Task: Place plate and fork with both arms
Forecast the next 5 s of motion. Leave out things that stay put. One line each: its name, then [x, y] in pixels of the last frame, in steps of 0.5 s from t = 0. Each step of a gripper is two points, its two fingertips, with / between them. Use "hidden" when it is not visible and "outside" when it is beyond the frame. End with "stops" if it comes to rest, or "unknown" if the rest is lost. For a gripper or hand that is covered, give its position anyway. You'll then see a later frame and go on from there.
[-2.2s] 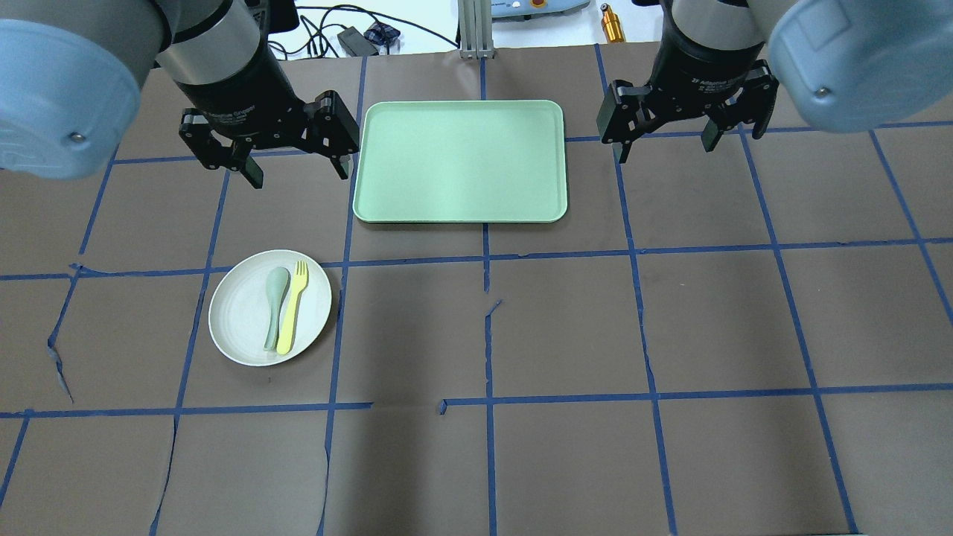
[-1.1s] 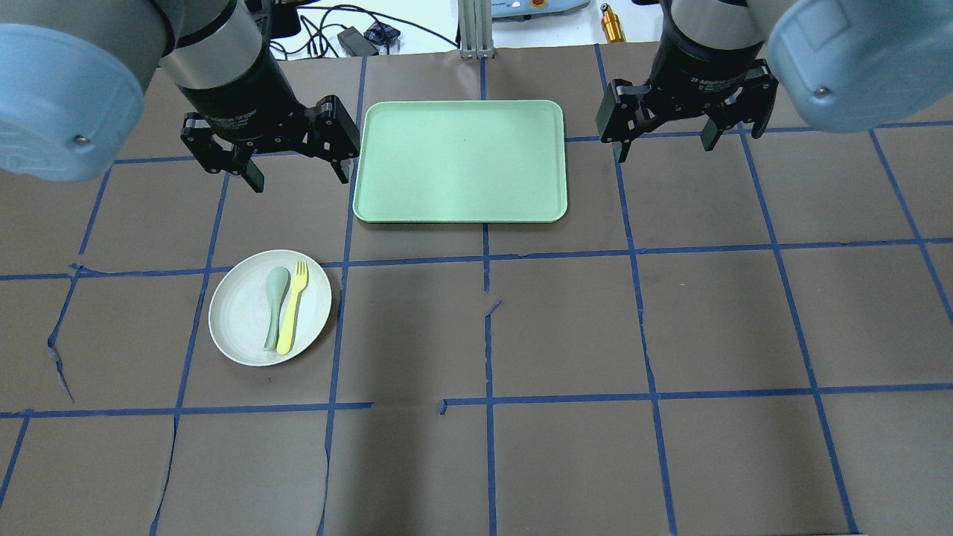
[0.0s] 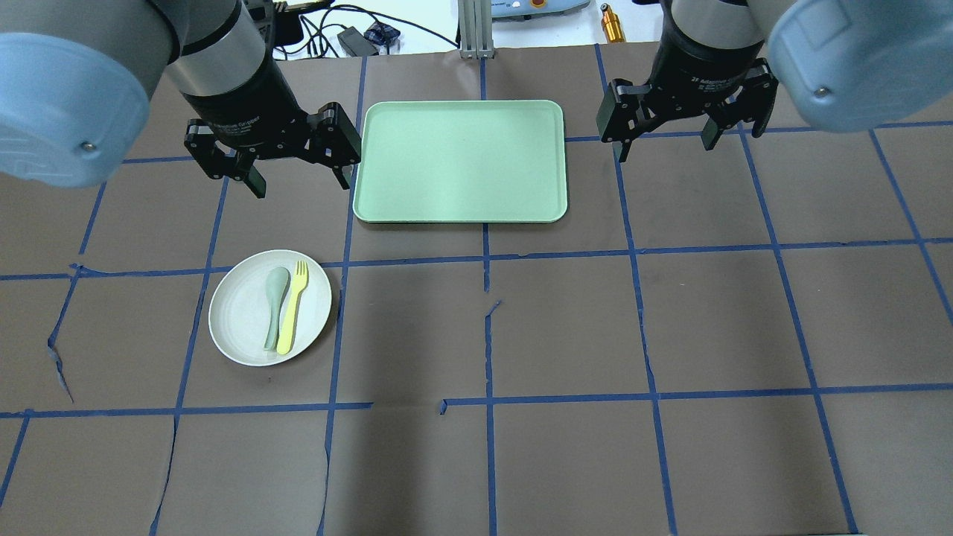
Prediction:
white round plate: [270, 307] [270, 307] [270, 307] [270, 307] [271, 307] [275, 308] [329, 251] [385, 191] [435, 140] [450, 144] [457, 146]
yellow plastic fork: [292, 307] [292, 307] [292, 307] [292, 307] [293, 307] [296, 310] [348, 253] [403, 194] [452, 143] [466, 147] [474, 149]
pale green spoon: [276, 305] [276, 305] [276, 305] [276, 305] [277, 306] [280, 308] [333, 253] [388, 196] [437, 148] [451, 151] [459, 153]
robot's left gripper: [267, 191]/[344, 182] [271, 211]/[342, 204] [233, 272]/[291, 267] [198, 316]/[242, 311] [204, 322]/[229, 319] [219, 316]/[223, 316] [241, 260]/[243, 259] [312, 183]/[314, 183] [385, 146]/[387, 146] [402, 149]/[405, 148] [357, 142]/[395, 132]

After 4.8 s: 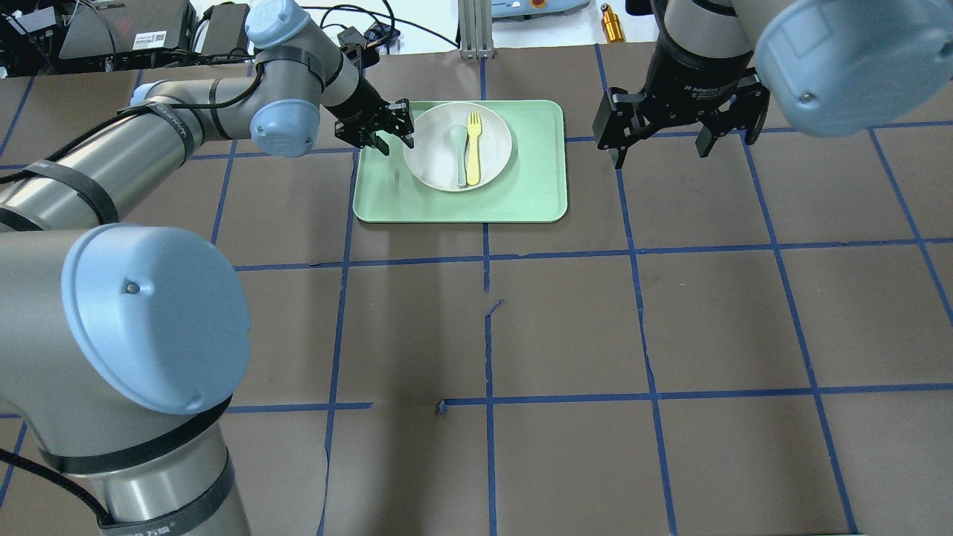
robot's left gripper: [387, 148]/[407, 142] [312, 134]/[367, 124] [265, 151]/[340, 141] [281, 195]/[358, 187] [286, 198]/[361, 189] stops
robot's right gripper: [621, 160]/[699, 150] [621, 161]/[699, 151] [620, 158]/[697, 148] [598, 136]/[673, 127] [517, 92]/[578, 92] [470, 131]/[518, 133] [468, 144]/[500, 145] [471, 146]/[493, 148] [470, 150]/[488, 151] stops

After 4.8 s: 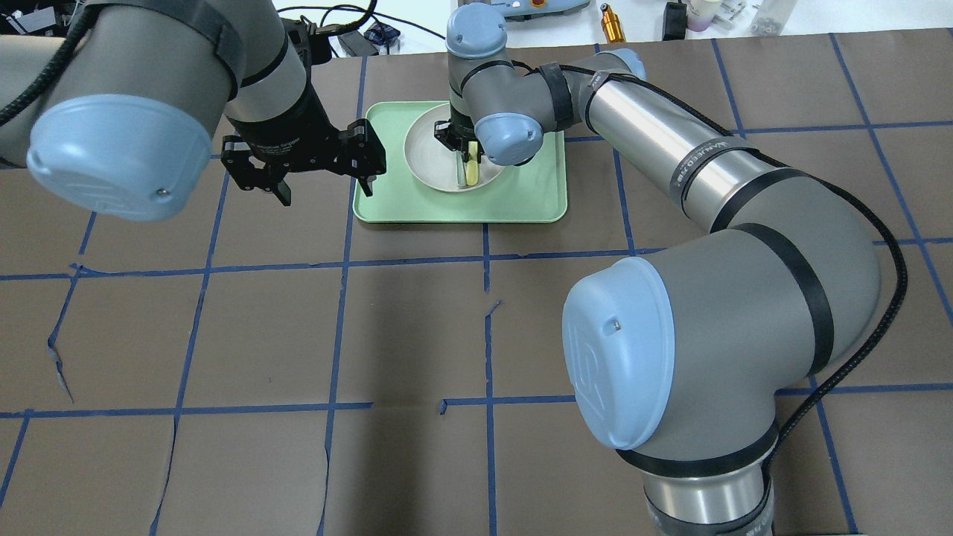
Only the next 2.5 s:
yellow plastic fork: [472, 149] [500, 149] [527, 149] [528, 153] [528, 158] [529, 162]
robot's right gripper: [472, 154]/[483, 155] [477, 137]/[487, 137] [525, 153]/[535, 153] [529, 165]/[541, 164] [534, 137]/[586, 131] [575, 132]/[646, 126]

